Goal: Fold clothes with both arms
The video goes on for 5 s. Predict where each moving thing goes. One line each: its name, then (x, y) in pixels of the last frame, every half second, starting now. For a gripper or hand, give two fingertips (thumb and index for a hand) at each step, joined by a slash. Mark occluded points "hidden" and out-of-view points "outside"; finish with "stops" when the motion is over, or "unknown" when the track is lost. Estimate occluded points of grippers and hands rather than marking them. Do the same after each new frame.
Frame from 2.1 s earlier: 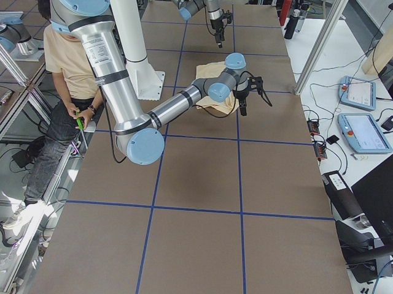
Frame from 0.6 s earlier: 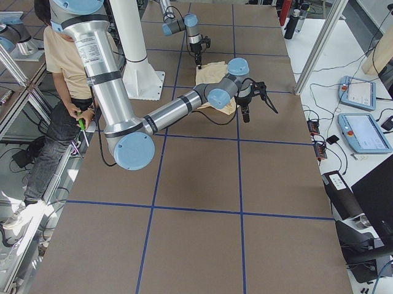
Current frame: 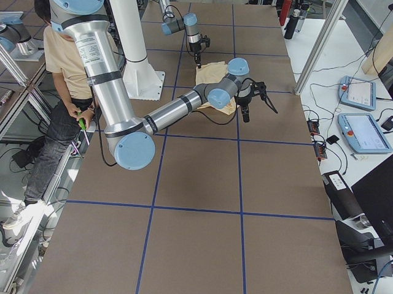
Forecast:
pale yellow shirt: (217, 85) (225, 82) (233, 79) (240, 77) stops
robot's left gripper: (200, 69)/(200, 69) (217, 61)/(217, 61) (244, 57)/(244, 57) (262, 59)/(262, 59) (261, 49)/(260, 55) (258, 45)/(256, 52) stops
robot's right gripper: (245, 107)/(247, 121) (245, 106)/(247, 120) (243, 105)/(245, 119) (240, 97)/(241, 111) (236, 82)/(234, 94) (234, 81)/(232, 91) (232, 88)/(230, 95) (232, 90)/(231, 95) (232, 92)/(232, 93) (229, 94)/(229, 94) (223, 92)/(223, 92)

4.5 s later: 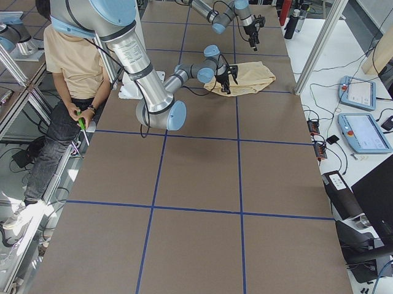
pale yellow shirt: (241, 78) (241, 78) (241, 78) (241, 78) (241, 78) (241, 78) (239, 80) (234, 84) (228, 89) stops
robot's right gripper: (229, 94)/(229, 94) (223, 92)/(223, 92) (228, 87)/(227, 95) (231, 90)/(230, 97) (231, 91)/(231, 97) (232, 93)/(231, 96) (231, 93)/(231, 94) (218, 98)/(218, 98) (208, 99)/(208, 100) (214, 83)/(213, 91) (216, 85)/(215, 92)

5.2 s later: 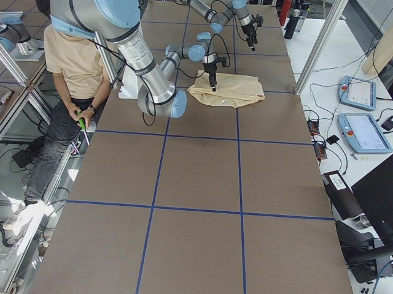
robot's left gripper: (256, 44)/(254, 51) (256, 45)/(254, 51) (256, 45)/(254, 51) (256, 45)/(254, 51) (255, 45)/(253, 51) (238, 52)/(237, 56) (212, 67)/(212, 70) (204, 72)/(205, 75) (202, 73)/(202, 76) stops
robot's right gripper: (215, 85)/(214, 92) (210, 88)/(209, 94) (206, 89)/(206, 94) (204, 99)/(204, 104) (203, 100)/(203, 106) (213, 86)/(212, 94) (217, 83)/(216, 92) (217, 83)/(216, 92) (217, 83)/(216, 93) (217, 83)/(216, 93) (215, 81)/(212, 92)

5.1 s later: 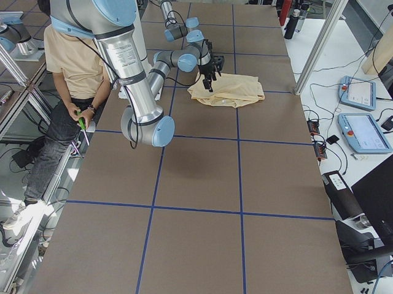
pale yellow shirt: (225, 89) (225, 89) (225, 89) (225, 89) (220, 86) (214, 84) (205, 82) (204, 82) (211, 84) (216, 85) (219, 86)
green-handled reacher stick: (83, 127) (83, 127) (83, 127) (83, 127) (83, 127) (83, 127) (83, 127) (82, 128) (80, 131) (76, 137) (70, 148)
hand on the left: (80, 111)/(78, 119) (80, 111)/(78, 119) (80, 111)/(78, 119) (80, 111)/(78, 119) (80, 111)/(78, 119) (80, 111)/(78, 119) (80, 111)/(78, 119) (79, 110)/(77, 119) (78, 109)/(75, 118) (77, 107)/(72, 117) (77, 107)/(70, 118)
hand on the right: (77, 118)/(85, 129) (77, 118)/(85, 129) (77, 118)/(85, 129) (77, 118)/(85, 129) (77, 118)/(85, 129) (77, 118)/(85, 129) (77, 118)/(85, 129) (77, 117)/(83, 128) (75, 116)/(81, 128) (74, 114)/(78, 127) (72, 112)/(74, 125)
robot's left gripper: (202, 74)/(202, 74) (202, 74)/(202, 74) (202, 74)/(202, 74) (202, 74)/(202, 74) (201, 74)/(201, 74) (194, 67)/(194, 67) (179, 59)/(179, 59) (183, 59)/(183, 59) (198, 57)/(198, 57) (216, 59)/(216, 59) (224, 63)/(224, 64)
robot's right gripper: (215, 81)/(211, 92) (209, 87)/(205, 96) (209, 97)/(205, 103) (209, 98)/(206, 103) (208, 99)/(208, 99) (203, 94)/(203, 94) (188, 86)/(188, 86) (193, 86)/(193, 87) (208, 83)/(208, 84) (219, 84)/(219, 84) (227, 89)/(227, 89)

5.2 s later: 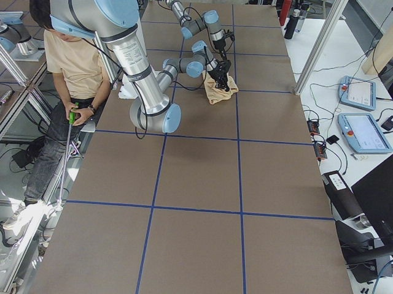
green-handled reacher stick: (67, 152) (72, 136) (73, 136) (74, 137) (75, 128) (76, 127) (76, 128) (77, 129) (77, 129) (77, 129) hidden
hand on the right: (72, 111)/(73, 124) (76, 116)/(77, 123) (77, 117)/(77, 123) (77, 118)/(76, 124) (76, 117)/(76, 124) (76, 117)/(77, 124) (77, 117)/(78, 125) (78, 118)/(79, 125) (78, 118)/(79, 125) (78, 118)/(79, 126) outside
robot's left gripper: (226, 65)/(226, 65) (230, 56)/(230, 61) (233, 49)/(231, 55) (233, 49)/(231, 54) (233, 49)/(231, 54) (233, 49)/(231, 54) (233, 49)/(231, 54) (232, 48)/(230, 53) (230, 38)/(227, 43) (233, 14)/(229, 21) outside
robot's right gripper: (228, 90)/(228, 91) (230, 75)/(227, 84) (219, 73)/(216, 82) (211, 78)/(212, 84) (212, 78)/(213, 83) (221, 80)/(221, 80) (236, 85)/(236, 85) (241, 78)/(242, 82) (243, 73)/(244, 83) (235, 88)/(238, 100) (225, 129)/(232, 143)

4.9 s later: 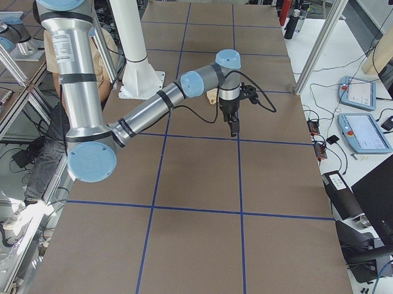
robot's right gripper: (227, 121)/(233, 135) (198, 175)/(204, 196) (188, 187)/(189, 209) (191, 186)/(193, 206) (191, 185)/(194, 205) (191, 187)/(194, 207) (191, 187)/(194, 208) (189, 188)/(191, 209) (190, 188)/(193, 209) (192, 186)/(195, 207) (192, 185)/(195, 206)

